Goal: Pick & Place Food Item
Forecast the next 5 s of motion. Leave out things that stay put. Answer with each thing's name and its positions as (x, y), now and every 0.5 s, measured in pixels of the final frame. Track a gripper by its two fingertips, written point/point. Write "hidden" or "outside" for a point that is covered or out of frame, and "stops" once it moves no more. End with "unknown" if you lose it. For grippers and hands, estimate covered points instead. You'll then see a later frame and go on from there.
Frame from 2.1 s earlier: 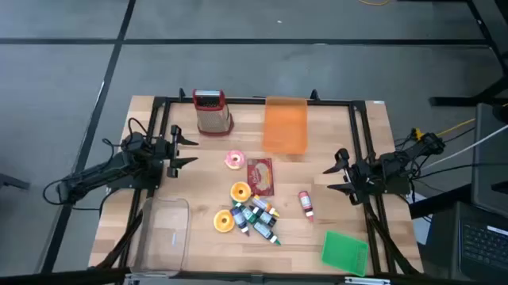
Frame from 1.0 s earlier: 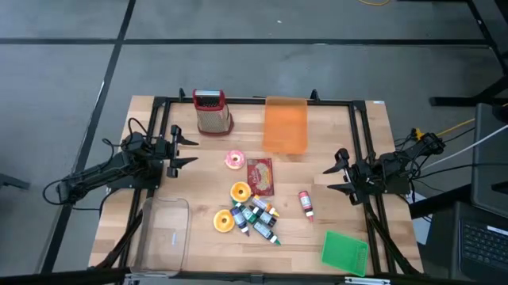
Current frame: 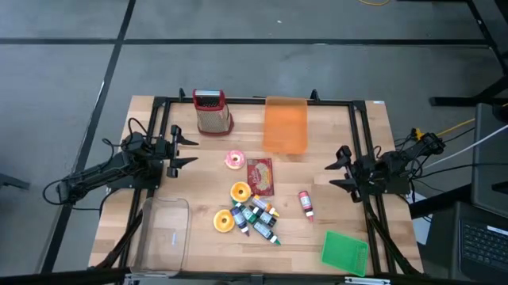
pink frosted donut: (235, 159) (235, 159) (235, 159) (235, 159) (235, 159) (235, 159) (235, 159) (236, 159) (235, 159) (247, 165) (266, 169)
robot's left gripper: (199, 145)/(198, 158) (195, 142)/(195, 155) (195, 134)/(196, 145) (196, 126)/(201, 134) (202, 136)/(205, 145) (219, 144)/(220, 155) (234, 154)/(232, 165) (235, 159)/(232, 170) (234, 160)/(232, 169) (246, 168)/(245, 169) (261, 171)/(261, 172)
robot's right gripper: (330, 181)/(326, 168) (329, 169)/(327, 157) (325, 163)/(324, 153) (307, 161)/(308, 149) (298, 159)/(300, 146) (297, 153)/(300, 140) (297, 155)/(300, 143) (297, 156)/(300, 143) (297, 156)/(300, 143) (297, 160)/(299, 147) (293, 169)/(294, 155)

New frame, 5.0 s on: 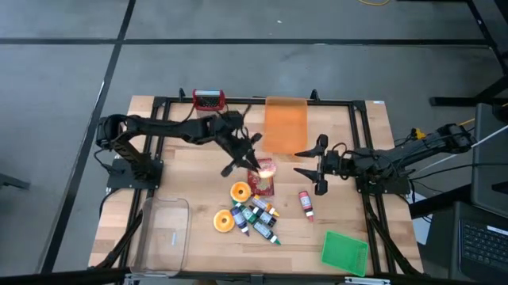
pink frosted donut: (266, 169) (266, 172) (268, 175) (269, 173) (272, 173) (283, 175) (302, 198) (324, 227) (341, 250) (337, 249) (337, 245)
robot's left gripper: (261, 171)/(261, 172) (258, 173)/(257, 174) (262, 176)/(262, 177) (263, 171)/(262, 172) (264, 167)/(259, 170) (254, 138)/(249, 149) stops
robot's right gripper: (293, 169)/(294, 155) (283, 175)/(283, 161) (275, 179)/(275, 165) (275, 179)/(275, 171) (275, 173)/(275, 172) (291, 176)/(291, 176) (315, 197)/(315, 197) (340, 235)/(340, 235) (346, 248)/(346, 248) (343, 250)/(344, 249) (342, 251)/(347, 244)

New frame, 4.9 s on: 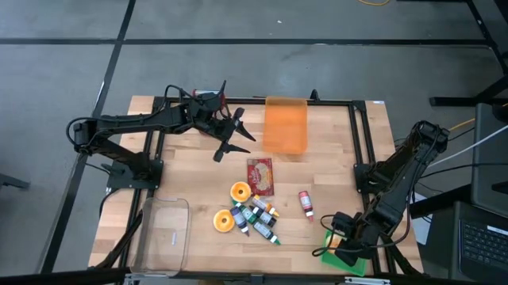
blue frosted donut: (240, 192) (240, 192) (240, 192) (240, 192) (242, 189) (254, 173) (275, 153) (280, 158) (282, 160) (283, 161) (292, 174)
robot's left gripper: (255, 141)/(250, 152) (256, 132)/(253, 143) (250, 146)/(248, 155) (245, 171)/(242, 179) (243, 179)/(240, 187) (253, 171)/(252, 172) (276, 145)/(276, 145) (278, 152)/(278, 153) (280, 158)/(280, 158) (279, 155)/(278, 158) (267, 142)/(266, 153)
robot's right gripper: (342, 251)/(346, 245) (338, 247)/(343, 238) (310, 226)/(314, 217) (304, 219)/(307, 210) (303, 218)/(306, 209) (296, 204)/(300, 194) (285, 174)/(292, 166) (285, 169)/(293, 161) (286, 167)/(291, 161) (288, 166)/(288, 166) (298, 173)/(298, 173)

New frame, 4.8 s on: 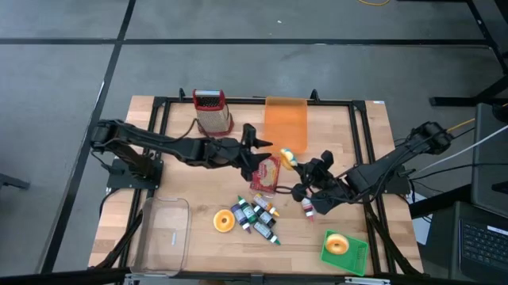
pink frosted donut: (337, 245) (337, 245) (337, 245) (338, 247) (340, 253) (337, 250) (341, 253) stops
blue frosted donut: (288, 159) (298, 196) (321, 225) (332, 241) (335, 245) (331, 242) stops
robot's left gripper: (272, 144)/(271, 153) (266, 146)/(265, 157) (267, 150)/(266, 160) (268, 154)/(266, 164) (268, 156)/(266, 166) (267, 156)/(265, 166) (262, 156)/(260, 166) (239, 160)/(238, 170) (223, 193)/(223, 203) (224, 206)/(224, 214) (225, 211)/(225, 218)
robot's right gripper: (294, 165)/(294, 165) (305, 202)/(305, 202) (329, 232)/(329, 232) (344, 243)/(344, 243) (342, 250)/(342, 250) (336, 249)/(339, 242) (336, 253)/(339, 244) (326, 245)/(328, 234) (317, 236)/(318, 225) stops

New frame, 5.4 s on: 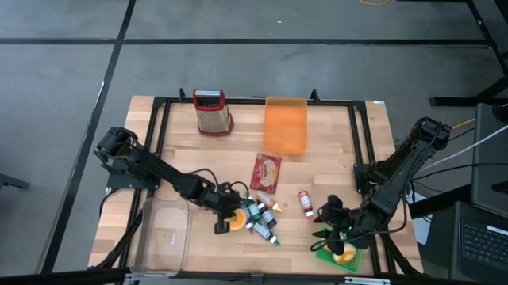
yellow donut: (235, 219) (267, 206) (281, 194) (287, 191) (286, 190) (285, 189) (287, 193) (288, 196) (291, 200) (302, 213) (313, 227)
robot's left gripper: (238, 214)/(238, 215) (269, 198)/(269, 199) (285, 181)/(285, 182) (286, 185)/(286, 186) (283, 181)/(283, 181) (283, 183)/(283, 184) (287, 189)/(287, 190) (289, 190)/(289, 191) (288, 190)/(288, 197) (276, 188)/(277, 199) (266, 195)/(267, 206)
robot's right gripper: (312, 233)/(313, 222) (300, 232)/(300, 219) (294, 219)/(295, 205) (292, 212)/(295, 199) (293, 213)/(295, 200) (293, 208)/(296, 194) (290, 205)/(293, 192) (290, 205)/(292, 198) (291, 202)/(291, 202) (295, 204)/(295, 204) (317, 232)/(317, 232)

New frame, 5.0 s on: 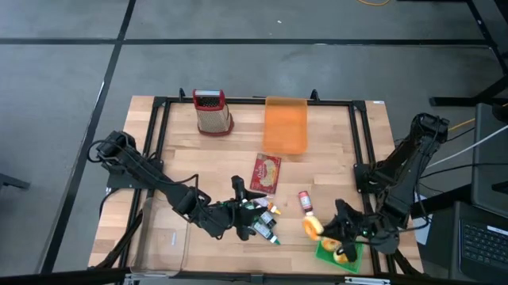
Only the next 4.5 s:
yellow donut: (314, 228) (330, 241) (330, 250) (327, 251) (330, 249) stops
robot's left gripper: (266, 196)/(267, 207) (266, 200)/(267, 212) (268, 201)/(269, 213) (271, 202)/(270, 214) (270, 204)/(270, 216) (271, 204)/(270, 216) (271, 204)/(270, 216) (272, 193)/(272, 204) (272, 168)/(273, 178) (255, 155)/(259, 163)
robot's right gripper: (319, 234)/(319, 233) (338, 246)/(338, 246) (334, 256)/(334, 256) (332, 254)/(332, 254) (336, 254)/(338, 246) (338, 258)/(341, 247) (342, 255)/(345, 244) (327, 215)/(329, 204) (307, 183)/(314, 173) (300, 176)/(308, 165)

